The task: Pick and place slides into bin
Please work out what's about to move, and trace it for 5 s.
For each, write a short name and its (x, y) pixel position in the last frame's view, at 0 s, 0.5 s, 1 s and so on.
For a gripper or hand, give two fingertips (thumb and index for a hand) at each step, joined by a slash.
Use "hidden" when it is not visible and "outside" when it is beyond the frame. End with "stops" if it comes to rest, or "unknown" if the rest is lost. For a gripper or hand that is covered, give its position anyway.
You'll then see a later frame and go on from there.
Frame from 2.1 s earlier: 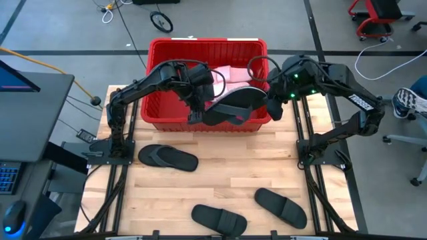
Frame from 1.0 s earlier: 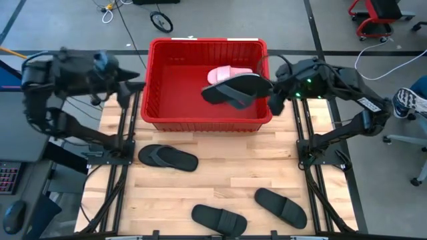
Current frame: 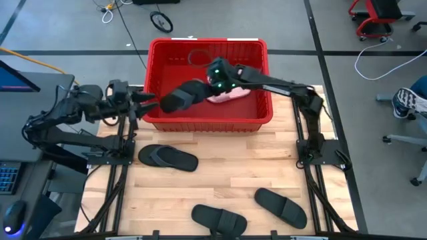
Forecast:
black flip-flop: (185, 97) (186, 104) (187, 111) (187, 117) stops
black flip-flop: (168, 158) (168, 158) (168, 158) (168, 158) (168, 158) (168, 158) (172, 160) (181, 165) (193, 152) (200, 127) (206, 104)
robot's left gripper: (157, 96)/(159, 103) (152, 95)/(155, 103) (152, 95)/(155, 102) (153, 95)/(155, 102) (161, 116)/(161, 121) (145, 145)/(152, 148) (153, 152)/(159, 154) (156, 158)/(157, 158) (177, 141)/(178, 142) (179, 95)/(180, 95) (192, 77)/(192, 77)
robot's right gripper: (200, 93)/(202, 92) (195, 106)/(198, 106) (204, 116)/(211, 114) (211, 107)/(217, 104) (226, 127)/(227, 119) (225, 149)/(227, 140) (230, 148)/(233, 139) (233, 148)/(235, 139) (243, 138)/(246, 130) (223, 106)/(227, 100) (218, 99)/(224, 95)

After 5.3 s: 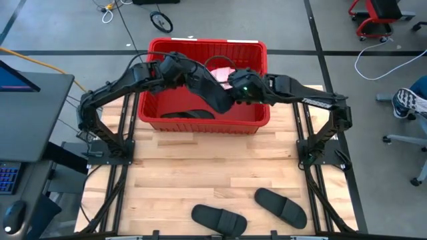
black flip-flop: (209, 90) (217, 81) (225, 94) (226, 108) stops
robot's left gripper: (192, 72)/(192, 72) (188, 68)/(192, 70) (191, 57)/(200, 63) (191, 57)/(200, 63) (192, 59)/(201, 65) (190, 61)/(199, 67) (196, 70)/(204, 75) (213, 138)/(214, 143) (212, 202)/(217, 208) (219, 218)/(225, 224) (222, 224)/(227, 230)
robot's right gripper: (218, 95)/(225, 91) (225, 88)/(226, 87) (239, 89)/(240, 88) (239, 111)/(240, 110) (237, 114)/(240, 109) (239, 108)/(243, 101) (245, 102)/(247, 98) (266, 156)/(265, 149) (265, 173)/(267, 165) (267, 179)/(269, 171) (270, 185)/(273, 177)

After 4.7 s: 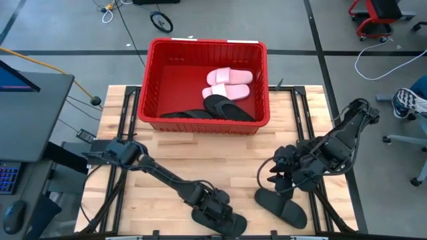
black slide sandal: (220, 221) (220, 217) (203, 164) (182, 99) (179, 88) (183, 90) (186, 97) (186, 93) stops
robot's left gripper: (217, 219)/(222, 225) (225, 225)/(226, 227) (227, 190)/(227, 190) (192, 94)/(192, 94) (193, 90)/(194, 90) (192, 89)/(193, 89) (191, 95)/(196, 96) (192, 81)/(198, 82) (190, 80)/(196, 81) (216, 91)/(218, 91) (234, 104)/(234, 105)
robot's right gripper: (267, 179)/(270, 171) (272, 187)/(275, 179) (270, 184)/(273, 176) (267, 176)/(270, 168) (265, 172)/(269, 164) (259, 155)/(263, 149) (257, 153)/(262, 147) (261, 162)/(265, 155) (279, 185)/(284, 179) (281, 205)/(280, 197) (287, 210)/(283, 203)

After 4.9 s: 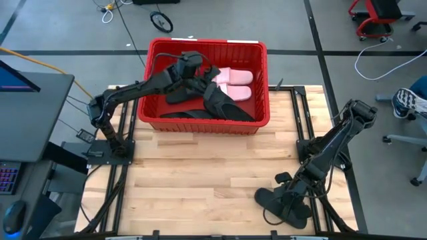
black slide sandal: (281, 208) (284, 209) (294, 207) (282, 195) (271, 182) (260, 169) (256, 162) (256, 145) (239, 114) (208, 81) (193, 69)
robot's left gripper: (232, 100)/(232, 101) (238, 117)/(237, 119) (240, 116)/(240, 117) (241, 133)/(240, 136) (244, 150)/(244, 157) (252, 149)/(254, 156) (253, 143)/(255, 149) (252, 131)/(253, 133) (229, 73)/(231, 74) (184, 55)/(187, 54) (183, 55)/(185, 54)
robot's right gripper: (287, 210)/(284, 203) (291, 214)/(286, 208) (298, 218)/(297, 217) (293, 215)/(293, 215) (280, 197)/(280, 197) (266, 182)/(266, 182) (260, 176)/(260, 175) (261, 161)/(260, 158) (278, 107)/(282, 98) (287, 99)/(291, 91) (294, 89)/(300, 81)

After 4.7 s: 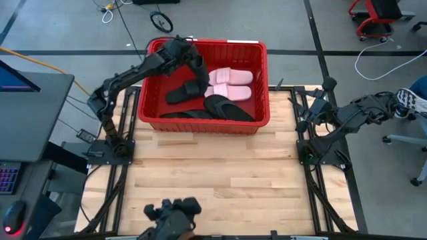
black slide sandal: (187, 92) (184, 94) (182, 97) (180, 98) (180, 98) (180, 98) (180, 98) (181, 99) stops
black slide sandal: (196, 67) (191, 71) (186, 75) (183, 75) (181, 76) (180, 80) (180, 80) (181, 79) (183, 78) stops
human hand: (192, 232)/(179, 227) (189, 232)/(175, 227) (185, 232)/(172, 228) (184, 227)/(171, 225) (189, 225)/(175, 224) (187, 228)/(173, 226) (183, 222)/(168, 219) (182, 220)/(167, 216) (182, 222)/(168, 218) (183, 223)/(169, 219) outside
robot's left gripper: (183, 55)/(185, 53) (182, 59)/(185, 58) (175, 70)/(183, 68) (170, 72)/(177, 70) (176, 77)/(184, 72) (179, 87)/(187, 84) (173, 76)/(180, 73) (184, 80)/(189, 78) (190, 87)/(190, 87) (187, 82)/(189, 81) (189, 74)/(195, 73)
robot's right gripper: (287, 99)/(291, 91) (295, 88)/(301, 80) (295, 88)/(301, 81) (289, 95)/(294, 87) (289, 97)/(293, 89) (288, 98)/(292, 90) (285, 104)/(288, 96) stops

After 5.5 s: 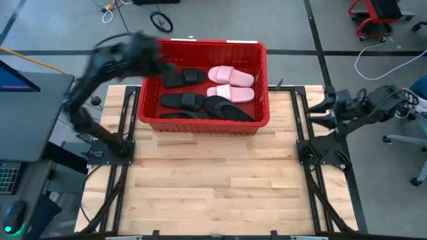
robot's left gripper: (170, 65)/(176, 66) (138, 90)/(143, 94) (160, 110)/(161, 115) (165, 129)/(164, 134) (167, 132)/(166, 139) (170, 140)/(169, 147) (166, 146)/(164, 152) stops
robot's right gripper: (301, 123)/(300, 115) (294, 133)/(292, 125) (283, 144)/(280, 138) (282, 148)/(278, 141) stops

